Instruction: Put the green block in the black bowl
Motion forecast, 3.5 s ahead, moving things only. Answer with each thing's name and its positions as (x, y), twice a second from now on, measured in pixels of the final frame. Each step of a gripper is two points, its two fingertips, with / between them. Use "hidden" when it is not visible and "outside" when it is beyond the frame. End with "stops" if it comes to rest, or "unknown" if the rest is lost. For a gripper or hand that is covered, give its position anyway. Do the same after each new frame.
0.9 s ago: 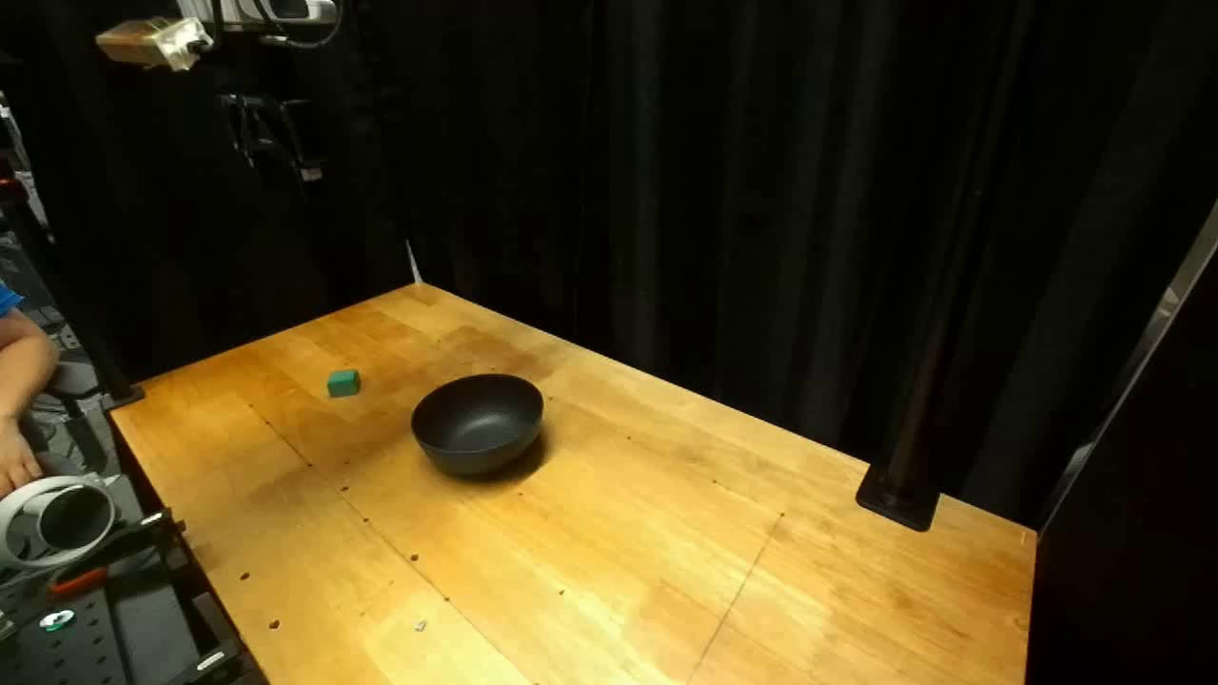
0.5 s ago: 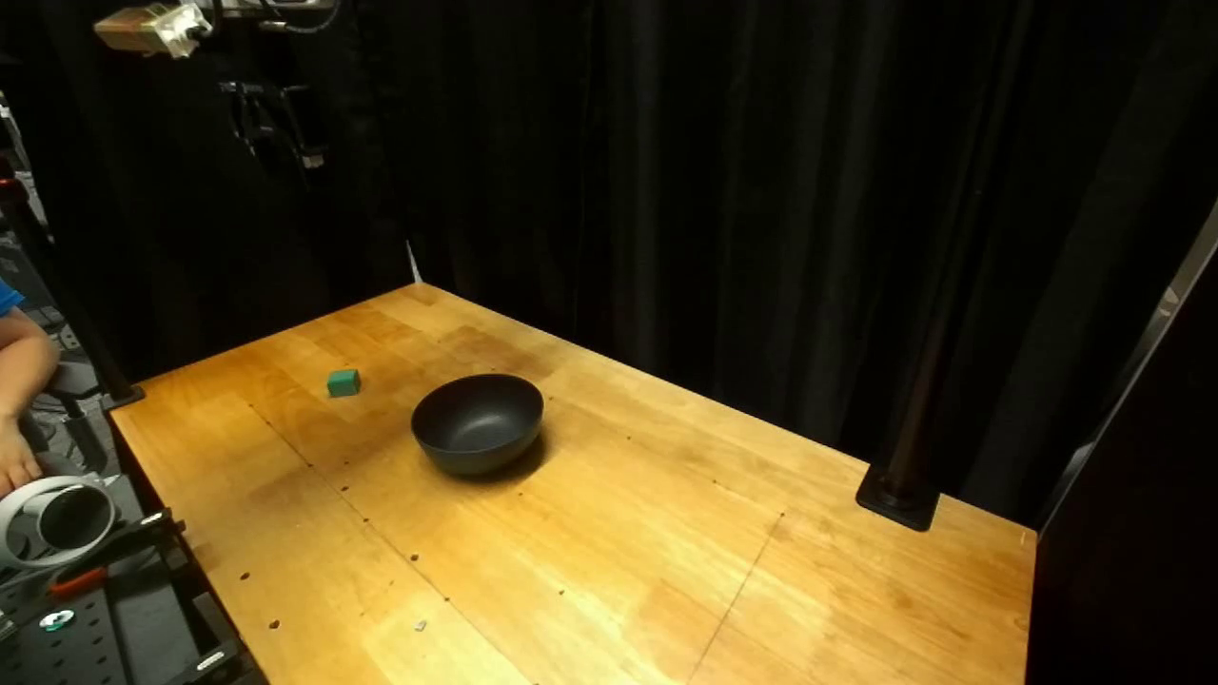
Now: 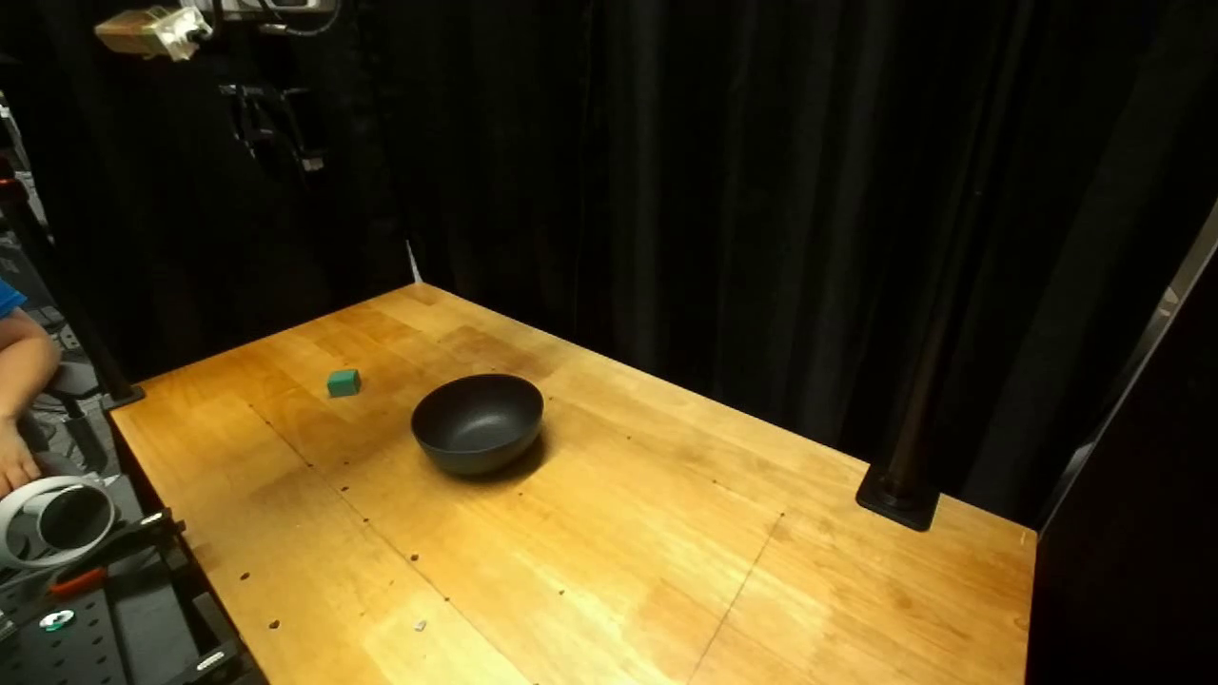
green block: (343, 382) (343, 382) (343, 382) (343, 382) (346, 382) (349, 381) (399, 366) (432, 356)
gripper: (321, 192)/(281, 182) (312, 284)/(274, 269) (304, 358)/(275, 336) (318, 391)/(294, 367) (332, 400)/(310, 376) (350, 390)/(337, 378) (404, 382)/(395, 374) (467, 371)/(460, 363)

